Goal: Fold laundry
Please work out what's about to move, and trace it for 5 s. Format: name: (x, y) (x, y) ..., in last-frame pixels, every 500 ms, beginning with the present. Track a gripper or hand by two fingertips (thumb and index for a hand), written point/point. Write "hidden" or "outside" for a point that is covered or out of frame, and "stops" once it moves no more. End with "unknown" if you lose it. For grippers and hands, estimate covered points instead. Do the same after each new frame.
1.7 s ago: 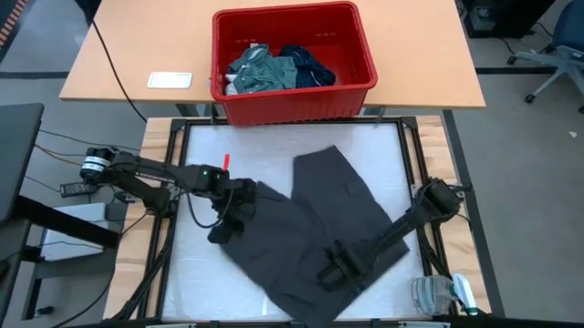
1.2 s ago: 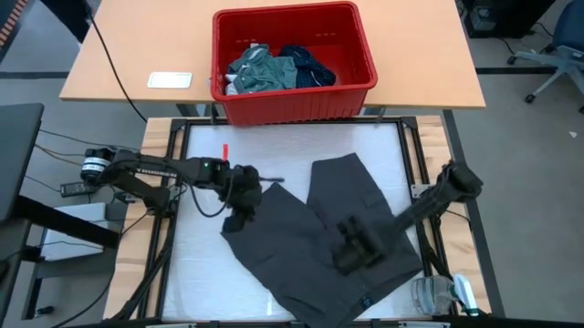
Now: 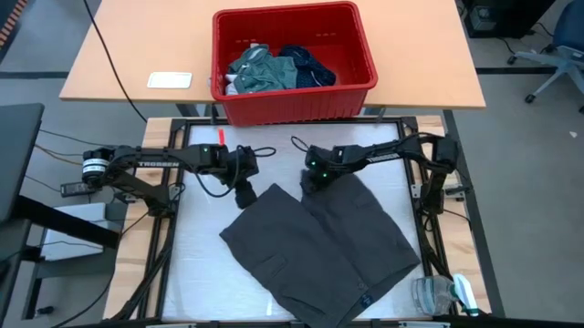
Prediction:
dark grey shorts: (323, 243) (311, 243) (302, 241) (299, 235) (298, 231) (302, 227) (317, 217) (310, 221) stops
robot's left gripper: (250, 186)/(252, 191) (268, 176)/(270, 180) (273, 166)/(275, 174) (283, 174)/(282, 181) (266, 166)/(267, 170) (258, 171)/(259, 174) (251, 203)/(252, 206) (231, 231)/(232, 234) (234, 230)/(233, 234) (231, 241)/(219, 255) (231, 244)/(221, 255)
robot's right gripper: (309, 190)/(311, 189) (292, 181)/(293, 181) (288, 179)/(288, 179) (294, 163)/(296, 160) (319, 164)/(323, 162) (361, 185)/(364, 184) (340, 173)/(341, 172) (341, 182)/(342, 181) (316, 243)/(317, 241) (326, 289)/(327, 287) (323, 313)/(328, 298)

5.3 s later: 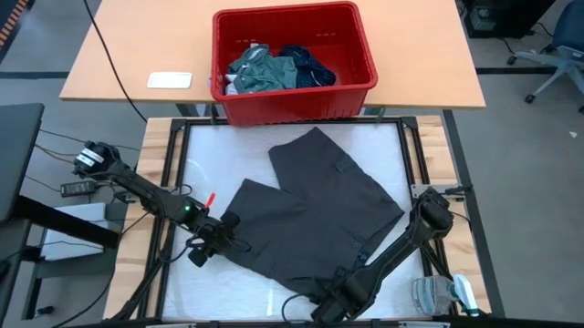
dark grey shorts: (309, 221) (314, 221) (319, 221) (324, 221) (325, 217) (327, 213) (324, 214) (304, 227) (292, 233) stops
robot's left gripper: (231, 245)/(223, 254) (221, 252)/(221, 252) (239, 234)/(238, 234) (285, 175)/(284, 176) (311, 157)/(311, 159) (299, 140)/(301, 151) (281, 171)/(281, 181) (242, 205)/(243, 214) (261, 192)/(257, 202) (278, 188)/(275, 198) (273, 188)/(273, 189)
robot's right gripper: (327, 311)/(332, 296) (333, 308)/(333, 306) (350, 316)/(350, 315) (384, 273)/(385, 273) (397, 253)/(399, 253) (388, 243)/(398, 241) (352, 248)/(362, 244) (328, 276)/(335, 270) (331, 254)/(336, 247) (351, 242)/(358, 235) (355, 250)/(361, 244)

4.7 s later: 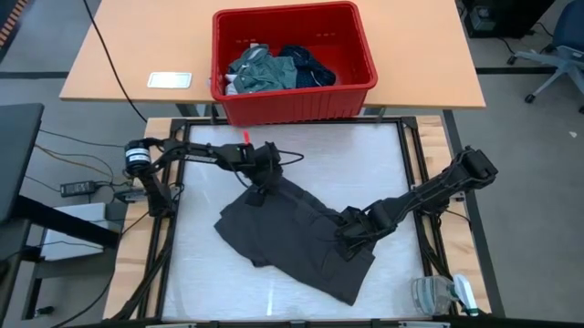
dark grey shorts: (292, 233) (292, 233) (290, 231) (288, 228) (288, 228) (288, 228) (287, 228) (287, 228) (290, 220) (292, 211) (302, 194)
robot's left gripper: (277, 186)/(274, 194) (272, 187)/(272, 187) (276, 177)/(276, 177) (272, 173)/(272, 173) (273, 173)/(273, 173) (273, 173)/(273, 173) (274, 171)/(274, 171) (274, 171)/(274, 171) (275, 171)/(275, 171) (272, 167)/(272, 167) (277, 147)/(277, 147)
robot's right gripper: (351, 246)/(358, 239) (357, 252)/(363, 246) (361, 256)/(366, 250) (357, 255)/(363, 249) (356, 249)/(360, 246) (358, 251)/(358, 251) (354, 250)/(357, 248) (351, 255)/(356, 251) (355, 254)/(355, 254) (360, 237)/(360, 237) (370, 206)/(370, 206)

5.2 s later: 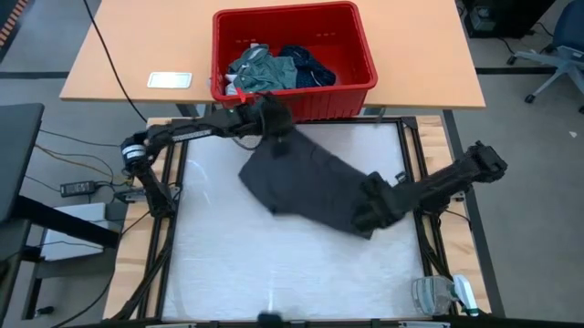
dark grey shorts: (310, 182) (316, 174) (316, 174) (309, 189) (299, 213) (299, 217) (300, 225) (300, 232) (300, 237) (300, 237) (300, 228)
robot's left gripper: (291, 125)/(291, 125) (294, 130)/(295, 132) (292, 119)/(296, 127) (280, 191)/(281, 199) (266, 191)/(266, 199) (264, 199)/(267, 206) (257, 200)/(261, 207) (255, 174)/(265, 182) (258, 173)/(273, 181) (271, 174)/(278, 179) (281, 179)/(281, 179)
robot's right gripper: (377, 185)/(377, 185) (384, 187)/(388, 186) (372, 187)/(380, 182) (354, 225)/(359, 224) (324, 233)/(326, 231) (327, 196)/(329, 195) (325, 203)/(328, 202) (329, 191)/(342, 185) (326, 186)/(341, 181) (320, 190)/(334, 186) (324, 186)/(325, 186)

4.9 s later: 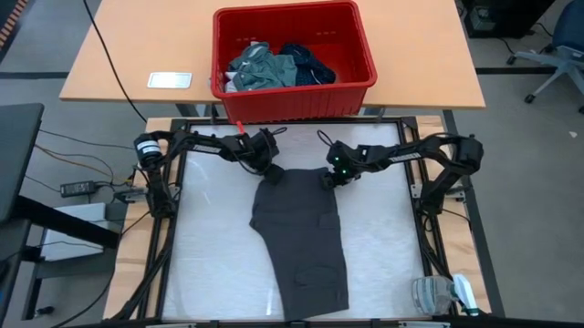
dark grey shorts: (300, 237) (300, 190) (301, 169) (302, 163) (300, 154) (298, 144) (298, 151) (306, 186) (306, 163) (305, 154) (304, 158)
robot's left gripper: (280, 179)/(280, 179) (284, 145)/(284, 145) (278, 108)/(278, 109) (283, 146)/(283, 147) (265, 104)/(266, 105) (268, 70)/(268, 71) (277, 169)/(277, 170) (289, 194)/(289, 195) (288, 127)/(289, 128) (287, 124)/(288, 125) (274, 139)/(278, 142)
robot's right gripper: (323, 187)/(327, 186) (325, 157)/(326, 157) (342, 119)/(343, 118) (338, 138)/(339, 136) (348, 107)/(349, 106) (330, 82)/(331, 81) (341, 168)/(342, 168) (343, 208)/(344, 208) (342, 150)/(344, 149) (331, 144)/(342, 144) (325, 161)/(331, 159)

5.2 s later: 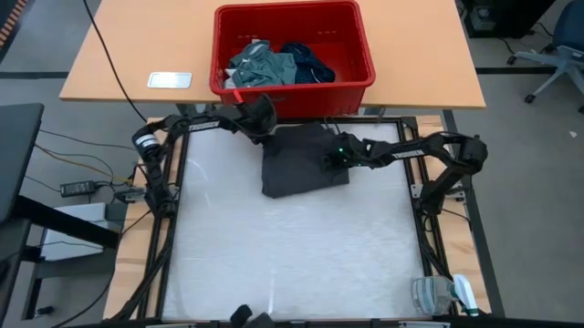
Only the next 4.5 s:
dark grey shorts: (304, 161) (289, 184) (256, 193) (232, 186) stops
red plastic laundry basket: (293, 58) (293, 58) (293, 58) (293, 58) (293, 58) (291, 62) (287, 71) stops
teal garment: (263, 67) (263, 67) (263, 67) (263, 67) (263, 67) (262, 73) (260, 88) (259, 95) (259, 93) (259, 89)
hand on the left: outside outside outside outside outside outside outside (228, 318)/(215, 308) (224, 306)/(212, 296) (219, 291)/(208, 281)
robot's left gripper: (270, 143)/(276, 148) (284, 174)/(288, 181) (252, 200)/(258, 204) (229, 182)/(236, 186) (246, 122)/(253, 127) (263, 86)/(269, 89) (260, 113)/(265, 117) (260, 108)/(266, 112) (245, 93)/(252, 98) (246, 96)/(247, 96)
robot's right gripper: (325, 163)/(330, 161) (316, 193)/(320, 192) (313, 190)/(317, 188) (324, 186)/(328, 183) (321, 174)/(324, 171) (313, 93)/(319, 90) (327, 84)/(333, 82) (327, 107)/(331, 104) (324, 87)/(329, 84) (326, 87)/(330, 84)

